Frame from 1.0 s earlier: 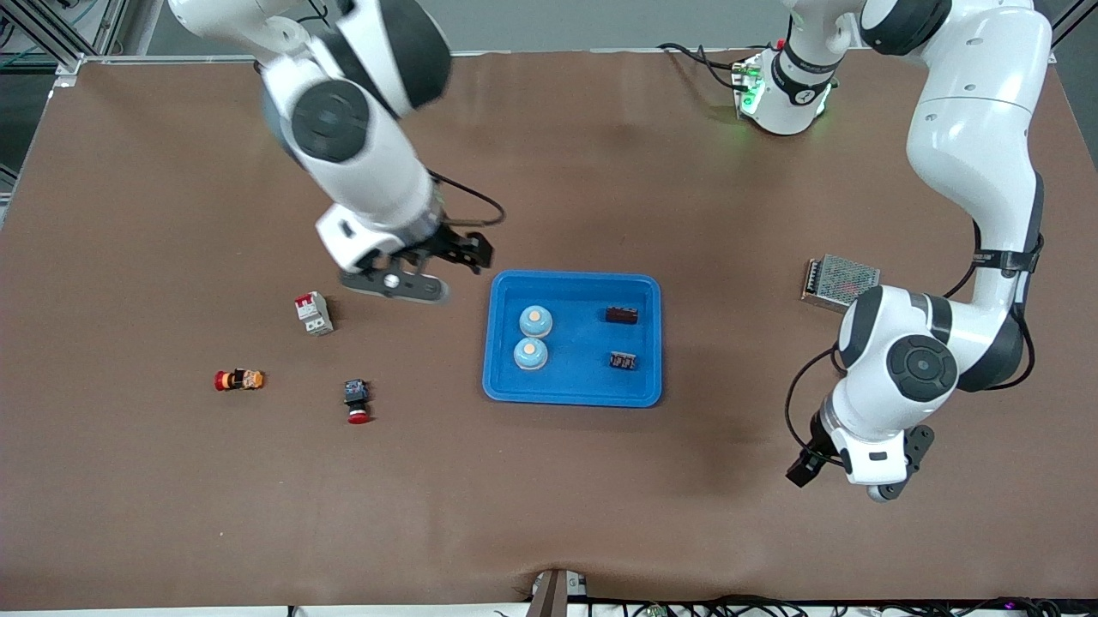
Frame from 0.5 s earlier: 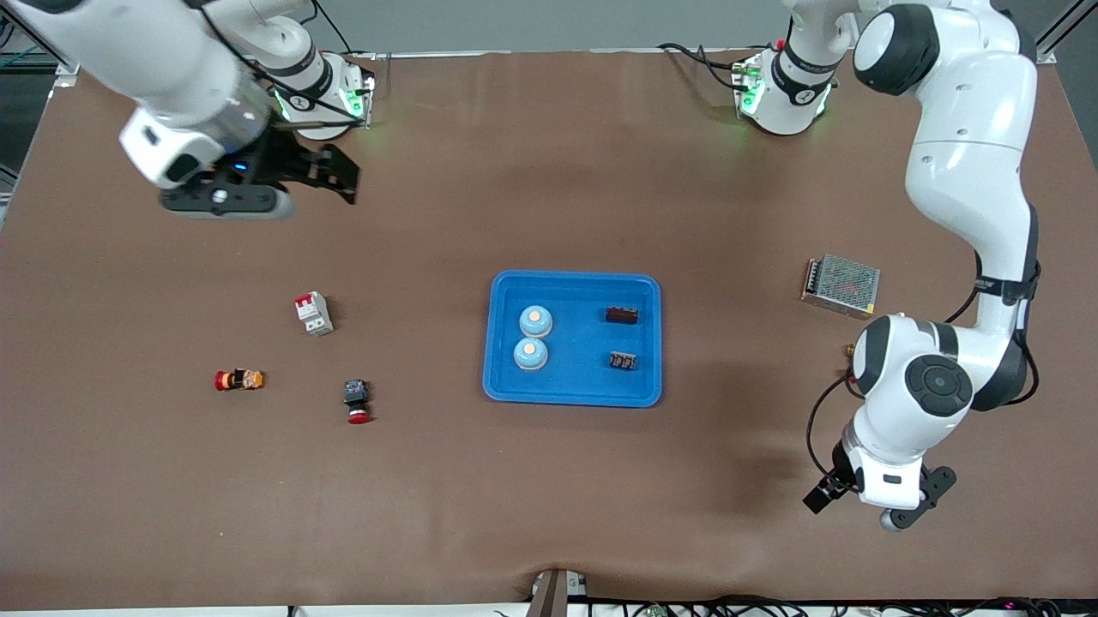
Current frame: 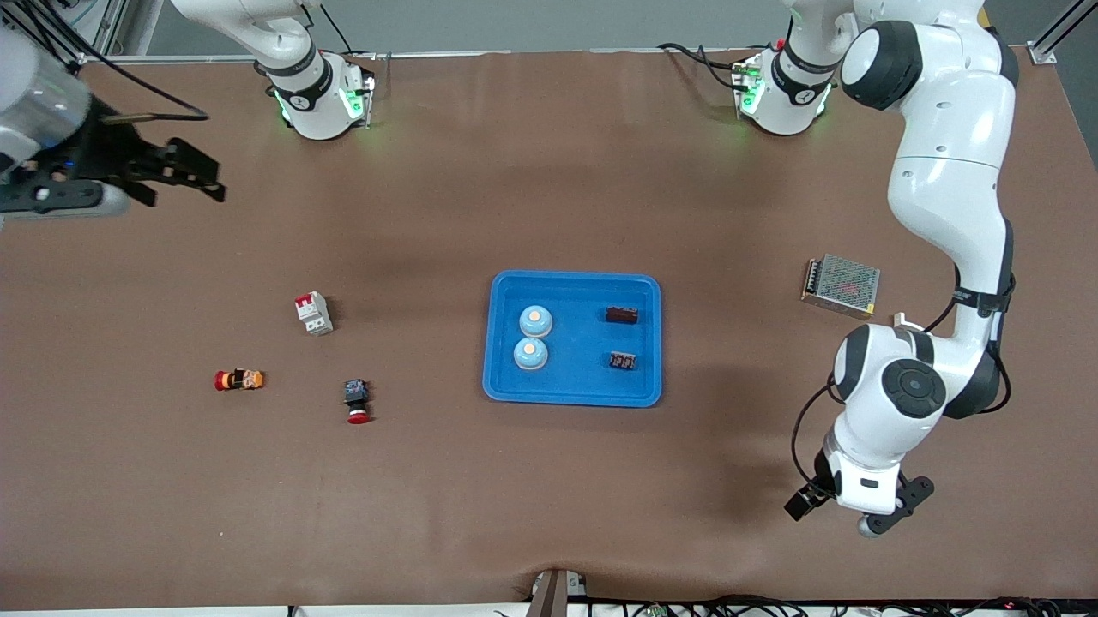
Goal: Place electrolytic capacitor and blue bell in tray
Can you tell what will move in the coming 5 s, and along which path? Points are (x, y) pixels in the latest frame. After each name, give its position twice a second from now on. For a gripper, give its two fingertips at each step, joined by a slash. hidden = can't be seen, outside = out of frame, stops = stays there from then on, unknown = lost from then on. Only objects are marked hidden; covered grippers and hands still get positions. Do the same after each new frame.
robot's left gripper: (797, 516)/(833, 488) (801, 482)/(848, 462) (822, 437)/(877, 416) (876, 374)/(948, 362) (893, 317)/(970, 312) (899, 277)/(978, 272) (938, 235)/(1018, 234) (940, 206)/(1018, 206) (937, 193)/(1012, 195) (962, 195)/(1037, 201) (967, 212)/(1045, 218)
robot's right gripper: (160, 200)/(224, 195) (76, 200)/(141, 203) (53, 202)/(120, 205) (40, 198)/(109, 201) (32, 198)/(102, 201) (27, 199)/(97, 202) (25, 199)/(95, 202) (24, 199)/(94, 202) (19, 198)/(90, 201) stops

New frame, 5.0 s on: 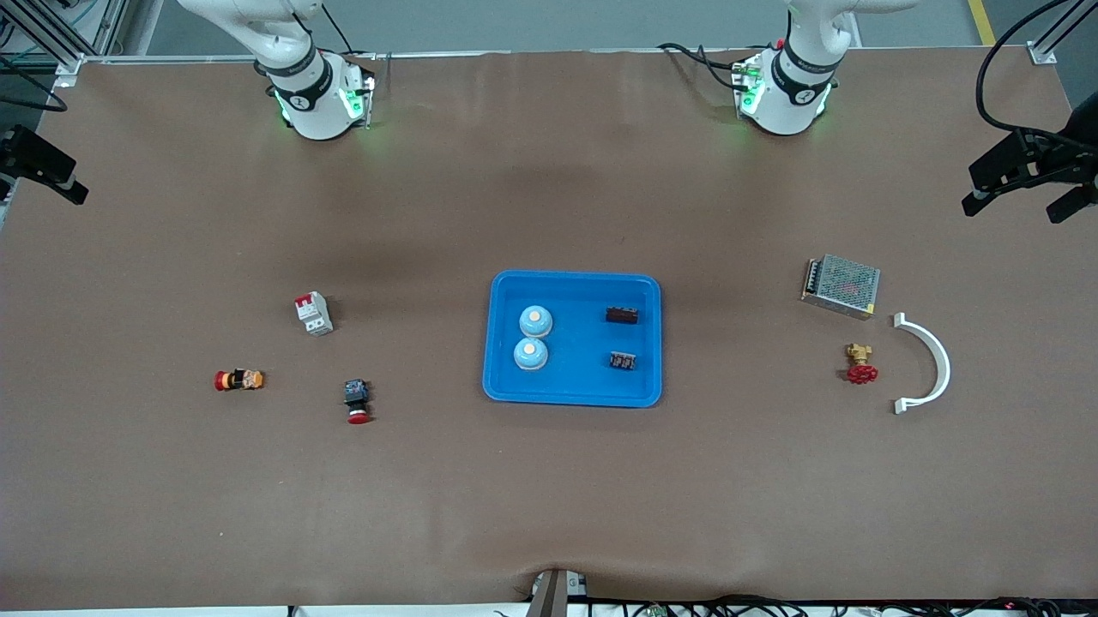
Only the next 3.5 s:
robot's left gripper: (967, 212)/(1045, 218) (969, 226)/(1047, 232) (967, 235)/(1045, 241) (970, 225)/(1052, 235) (961, 230)/(1040, 240) stops

